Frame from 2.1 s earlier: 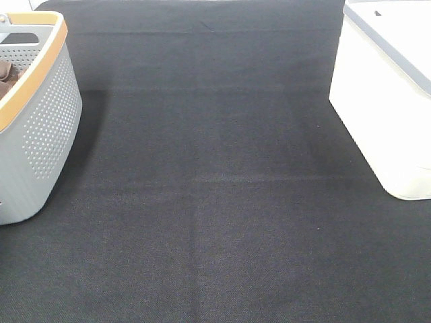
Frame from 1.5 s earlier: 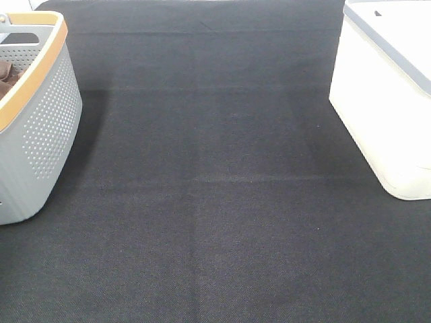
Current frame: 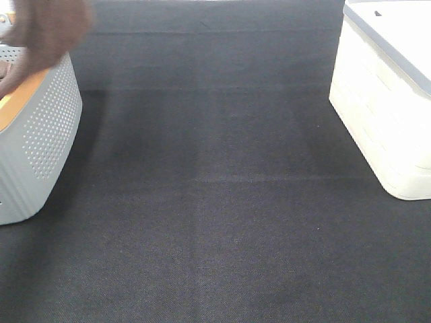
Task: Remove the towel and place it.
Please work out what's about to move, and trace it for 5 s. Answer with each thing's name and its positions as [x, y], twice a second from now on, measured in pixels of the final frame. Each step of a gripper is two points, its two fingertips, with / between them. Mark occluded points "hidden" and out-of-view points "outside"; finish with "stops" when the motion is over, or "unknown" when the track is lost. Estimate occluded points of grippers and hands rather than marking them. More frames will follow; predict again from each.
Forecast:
brown towel: [43, 32] [180, 51] [231, 61] [240, 61] [225, 62] [235, 60] [237, 60] [230, 61] [216, 62] [208, 80] [211, 65]
right gripper: outside [402, 91]/[412, 58] [317, 95]/[330, 65] [247, 94]/[271, 68] [208, 94]/[237, 66] [210, 76]/[235, 52] [211, 73]/[232, 53] [224, 86]/[229, 74] [236, 92]/[239, 83] [273, 55]/[273, 48] [289, 13]/[287, 8]

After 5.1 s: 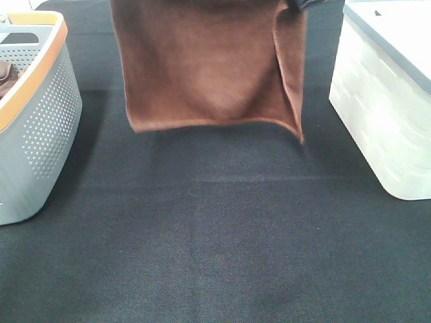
brown towel: [211, 62] [201, 52] [213, 79] [226, 110] [228, 129] [221, 163] [217, 194] [217, 201] stops
left gripper: outside outside [127, 70]/[131, 70] [121, 99]/[127, 99] [116, 138]/[121, 138] [104, 193]/[110, 194] [87, 219]/[122, 233] [80, 186]/[128, 203] [20, 94]/[71, 111] outside outside
right gripper: [290, 8]/[288, 3] [272, 24]/[270, 19] [291, 79]/[293, 79] [310, 116]/[315, 116] [317, 141]/[322, 140] [320, 194]/[325, 194] [318, 227]/[352, 218] [326, 201]/[375, 189] [391, 153]/[418, 146] outside outside

